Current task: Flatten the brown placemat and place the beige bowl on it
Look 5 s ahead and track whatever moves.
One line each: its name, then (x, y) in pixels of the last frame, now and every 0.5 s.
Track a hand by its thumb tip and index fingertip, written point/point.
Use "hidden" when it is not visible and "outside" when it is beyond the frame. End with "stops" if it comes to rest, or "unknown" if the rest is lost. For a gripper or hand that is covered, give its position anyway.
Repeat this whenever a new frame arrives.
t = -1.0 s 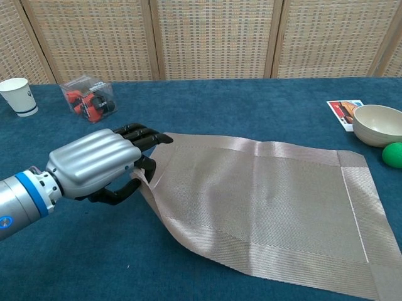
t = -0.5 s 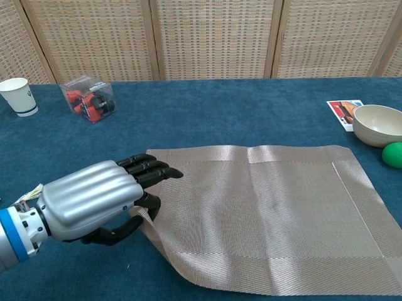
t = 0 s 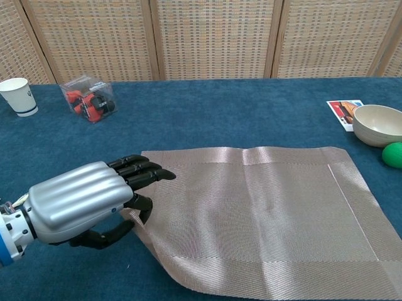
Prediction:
brown placemat: (261, 222) (255, 223) (252, 224) stops
beige bowl: (380, 125) (380, 125) (380, 125) (380, 125) (380, 125) (381, 126) (381, 126) (381, 125) (380, 123) (376, 115) (365, 107)
left robot hand: (131, 224)/(142, 222) (110, 233)/(157, 161) (68, 205)/(109, 118) outside outside outside outside outside outside (0, 160)/(22, 76) (2, 162)/(24, 77)
right robot hand: outside outside outside outside (399, 118)/(386, 84) (385, 136)/(372, 102) (380, 136)/(368, 102) (382, 139)/(374, 111) (382, 141)/(378, 121) (382, 134)/(383, 120) (374, 131)/(375, 120)

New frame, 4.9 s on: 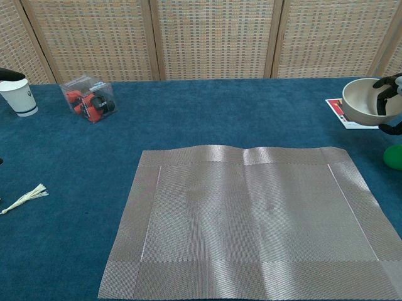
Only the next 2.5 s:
beige bowl: (372, 102) (335, 124) (289, 166) (274, 199) (281, 203) (281, 203)
left robot hand: (1, 161)/(23, 77) (3, 166)/(27, 81) (4, 169)/(29, 85) (4, 168)/(29, 86) (0, 162)/(21, 81) outside
right robot hand: (381, 127)/(382, 115) (350, 151)/(350, 140) (312, 194)/(311, 185) (305, 220)/(301, 207) (347, 203)/(319, 166) outside

